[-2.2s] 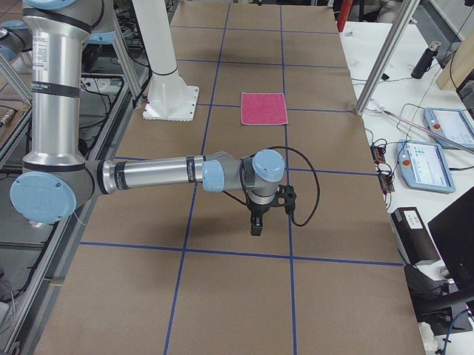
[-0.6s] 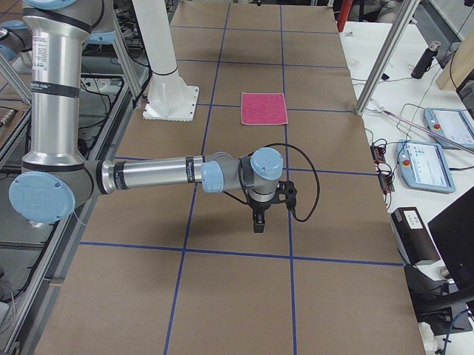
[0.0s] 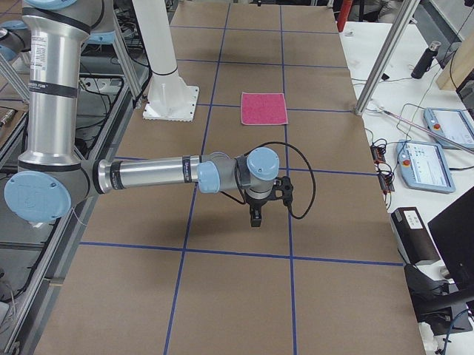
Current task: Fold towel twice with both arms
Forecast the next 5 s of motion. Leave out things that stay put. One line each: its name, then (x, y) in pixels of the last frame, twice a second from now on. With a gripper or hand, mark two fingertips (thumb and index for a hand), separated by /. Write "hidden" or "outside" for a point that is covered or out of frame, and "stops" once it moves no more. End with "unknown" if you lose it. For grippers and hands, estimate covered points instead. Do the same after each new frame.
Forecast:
hand on the right: outside outside outside outside outside outside (93, 87)/(98, 93) (82, 123)/(88, 128) (64, 185)/(70, 185) outside outside
robot's right gripper: (252, 196)/(253, 219) (255, 183)/(254, 205) (259, 143)/(254, 162) (252, 115)/(246, 131) (244, 102)/(235, 116) (244, 100)/(234, 113) (244, 106)/(234, 118) (245, 109)/(236, 120) (246, 113)/(238, 122) (246, 117)/(239, 125) (246, 118)/(240, 125)

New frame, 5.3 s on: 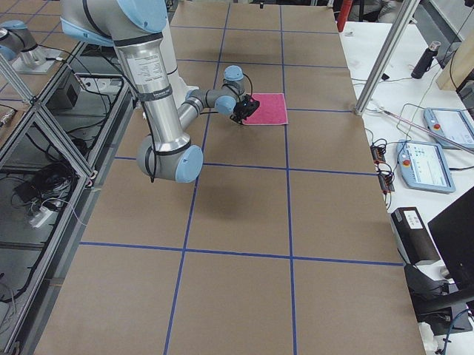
robot's left gripper: (260, 3)/(260, 8) (260, 3)/(260, 8) (264, 8)/(267, 12) (265, 27)/(271, 30) (257, 52)/(264, 55) (243, 71)/(250, 76) (239, 82)/(246, 88) (237, 89)/(244, 95) (236, 91)/(242, 96) (237, 93)/(240, 97) (238, 95)/(238, 95)

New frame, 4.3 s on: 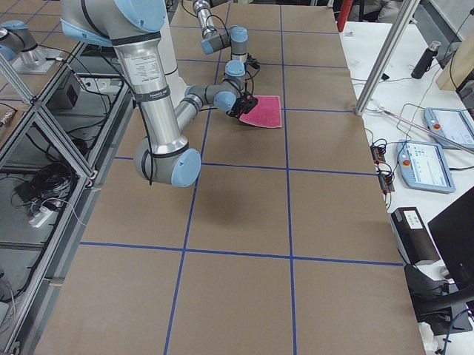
robot's left gripper: (237, 93)/(240, 97) (237, 94)/(239, 96) (238, 94)/(238, 94) (237, 92)/(237, 92) (235, 89)/(236, 90) (234, 87)/(234, 87) (237, 87)/(237, 87) (255, 87)/(255, 87) (262, 88)/(262, 88) (266, 89)/(266, 89) (270, 91)/(270, 91)
robot's right gripper: (237, 117)/(237, 117) (238, 117)/(237, 117) (238, 117)/(238, 117) (237, 118)/(237, 118) (233, 114)/(233, 114) (230, 113)/(230, 113) (237, 115)/(237, 115) (252, 117)/(252, 117) (260, 119)/(260, 119) stops

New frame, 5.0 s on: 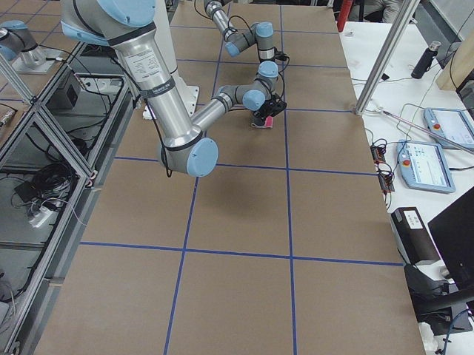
pink and gray towel: (262, 112) (263, 112) (263, 112) (264, 112) (264, 112) (264, 112) (264, 112) (260, 111) (253, 111) (247, 110) (239, 107)
robot's left gripper: (270, 91)/(270, 91) (270, 92)/(270, 92) (270, 91)/(271, 92) (267, 89)/(274, 92) (268, 87)/(276, 91) (271, 85)/(279, 88) stops
robot's right gripper: (263, 120)/(263, 120) (265, 119)/(265, 120) (266, 120)/(265, 120) (271, 115)/(260, 122) (270, 113)/(256, 121) (264, 115)/(250, 121) (261, 119)/(248, 125) (254, 122)/(254, 123) (249, 118)/(249, 118) (230, 110)/(230, 111) (221, 102)/(220, 102)

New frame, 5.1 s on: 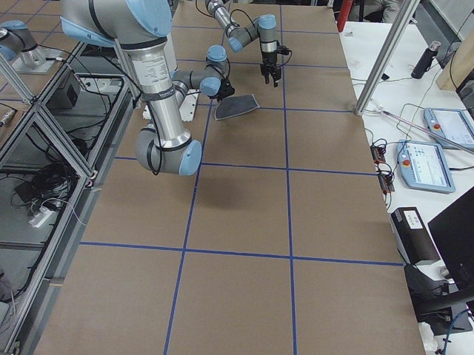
pink and gray towel: (236, 106) (235, 107) (234, 107) (234, 107) (234, 107) (234, 107) (239, 106) (251, 104) (256, 106) stops
robot's left gripper: (268, 83)/(276, 86) (260, 85)/(267, 88) (249, 91)/(254, 94) (247, 92)/(252, 95) (247, 94)/(250, 96) (248, 95)/(249, 96) (251, 96)/(251, 96) (268, 95)/(268, 95) (279, 92)/(283, 95) (269, 86)/(277, 89) (243, 86)/(250, 90)
robot's right gripper: (220, 100)/(219, 100) (235, 95)/(223, 100) (245, 97)/(229, 104) (245, 98)/(229, 105) (246, 97)/(231, 104) (251, 98)/(236, 105) (257, 103)/(242, 110) (260, 106)/(244, 114) (260, 106)/(245, 114) (263, 107)/(248, 115) (270, 110)/(255, 120)

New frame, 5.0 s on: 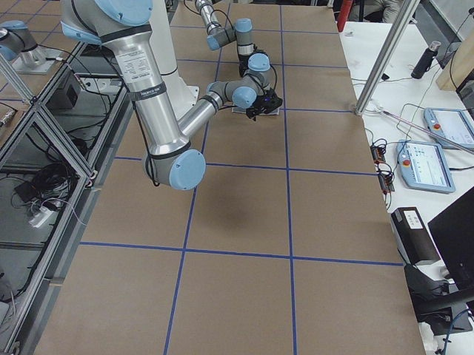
pink and gray towel: (256, 105) (256, 105) (256, 105) (257, 105) (258, 104) (264, 104) (270, 104) (274, 106) (277, 105) stops
robot's left gripper: (243, 86)/(250, 90) (233, 94)/(237, 97) (234, 95)/(238, 98) (237, 97)/(238, 97) (242, 97)/(242, 97) (269, 96)/(269, 96) (280, 99)/(280, 99) (286, 98)/(286, 98) (288, 96)/(288, 96) (290, 94)/(290, 94) (286, 90)/(294, 93)
robot's right gripper: (270, 110)/(255, 120) (271, 115)/(256, 124) (270, 116)/(255, 126) (270, 117)/(255, 126) stops

